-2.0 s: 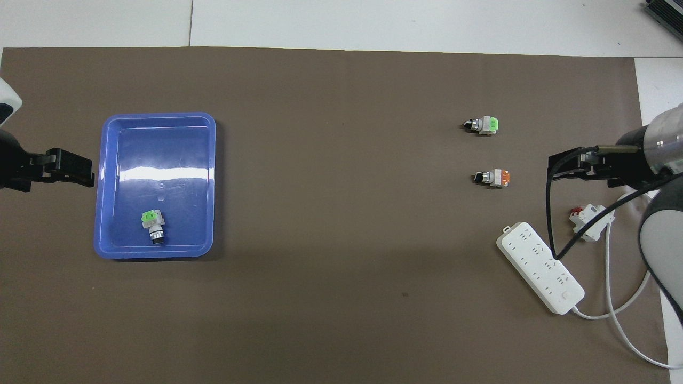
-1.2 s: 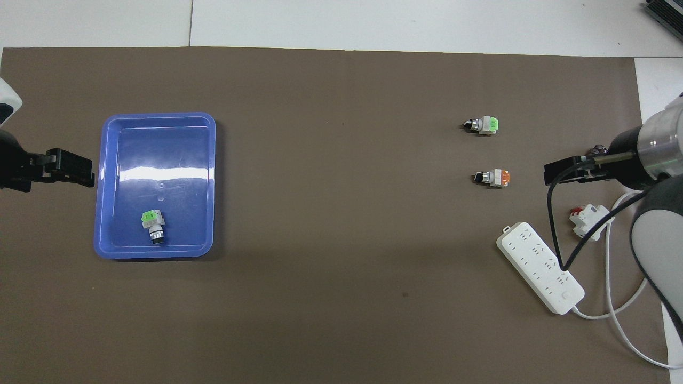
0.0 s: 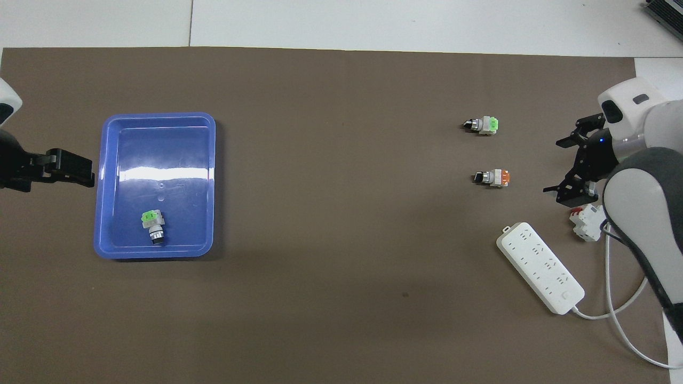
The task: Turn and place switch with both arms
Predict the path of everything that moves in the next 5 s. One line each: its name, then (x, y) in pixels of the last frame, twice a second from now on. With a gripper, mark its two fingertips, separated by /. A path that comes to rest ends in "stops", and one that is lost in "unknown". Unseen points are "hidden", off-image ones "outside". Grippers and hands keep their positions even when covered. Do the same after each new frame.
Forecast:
grey rotary switch with black knob and orange and green base: (492, 178) (492, 178) (492, 178) (492, 178) (492, 178) (487, 172) (481, 165) (439, 168) (386, 172) (348, 171) (314, 170)
robot's left gripper: (88, 180)/(27, 184) (89, 180)/(28, 184) (89, 180)/(28, 184) (91, 178)/(30, 183) (91, 178)/(31, 182) (92, 177)/(31, 181) (91, 177)/(31, 182) (106, 180)/(50, 185) (148, 187)/(107, 196) (200, 190)/(172, 203) (255, 176)/(237, 192)
robot's right gripper: (545, 145)/(540, 188) (527, 141)/(527, 181) (503, 147)/(506, 184) (495, 157)/(499, 191) (492, 162)/(496, 193) (493, 169)/(494, 185) (483, 157)/(485, 173) (438, 160)/(440, 178) (383, 161)/(384, 180) (336, 159)/(335, 181) (318, 158)/(315, 181)

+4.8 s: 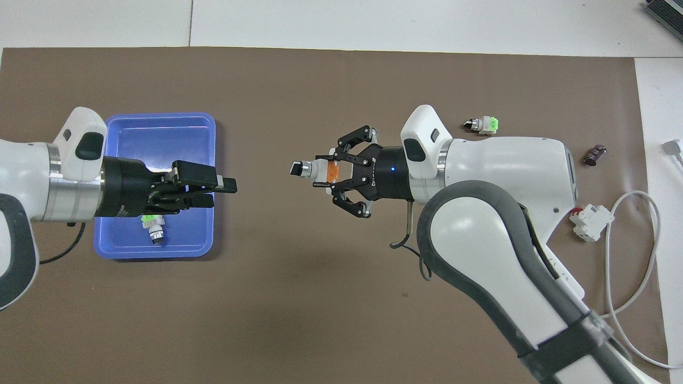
robot's left gripper: (236, 184)/(214, 199) (276, 167)/(260, 181) (297, 166)/(278, 174) (295, 153)/(278, 157) (297, 140)/(284, 144) (299, 144)/(290, 146) (299, 149)/(293, 150) (301, 155)/(292, 157) (298, 159)/(289, 160) (295, 166)/(285, 166) (298, 165)/(287, 164)

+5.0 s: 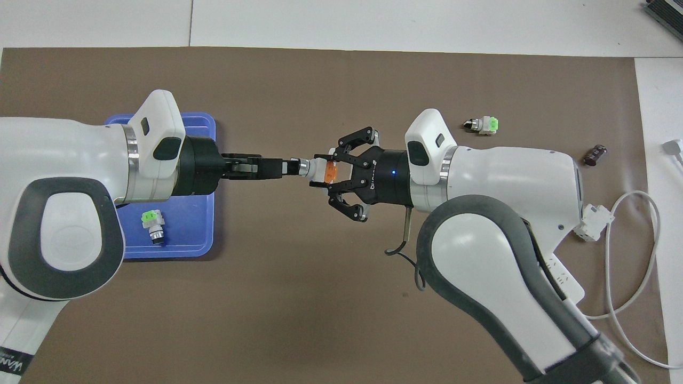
grey rotary switch with black knob and orange and green base: (313, 170) (317, 165) (318, 165) (320, 166) (322, 166) (323, 166) (324, 168) (324, 169) (311, 169) (289, 170) (231, 169)
robot's left gripper: (298, 165)/(288, 164) (299, 158)/(291, 158) (300, 160)/(293, 159) (302, 161)/(298, 160) (303, 160)/(299, 160) (304, 160)/(300, 162) (305, 160)/(301, 164) (305, 160)/(302, 164) (315, 165)/(311, 169) (291, 165)/(288, 168) (192, 158)/(188, 160)
robot's right gripper: (318, 158)/(314, 181) (321, 154)/(317, 177) (323, 154)/(318, 177) (326, 155)/(322, 178) (327, 155)/(322, 178) (328, 156)/(323, 179) (329, 157)/(325, 180) (329, 158)/(325, 180) (330, 150)/(321, 197) (333, 146)/(323, 199) (359, 135)/(353, 188)

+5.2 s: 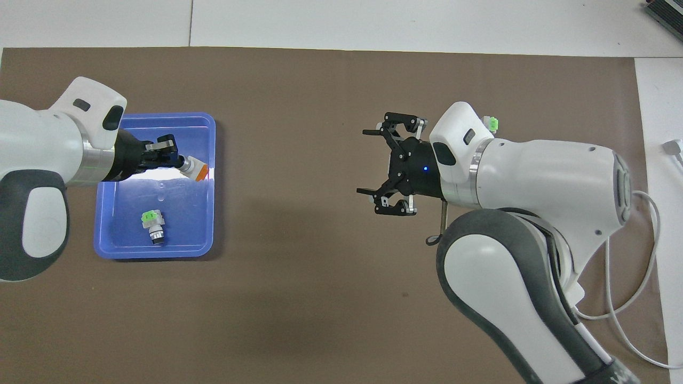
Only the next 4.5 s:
grey rotary switch with black knob and orange and green base: (191, 167) (133, 189) (162, 204) stops
robot's left gripper: (152, 159)/(147, 160) (117, 179)/(112, 180) (131, 172)/(94, 174) (116, 165)/(72, 168) (81, 181)/(29, 183) (87, 179)/(25, 180) stops
robot's right gripper: (374, 131)/(367, 183) (442, 104)/(432, 159) (536, 84)/(508, 133) (565, 101)/(520, 128) (597, 133)/(545, 136) (634, 152)/(574, 146) (642, 173)/(581, 165) (628, 175)/(568, 168) (620, 175)/(561, 170) (619, 178)/(561, 173)

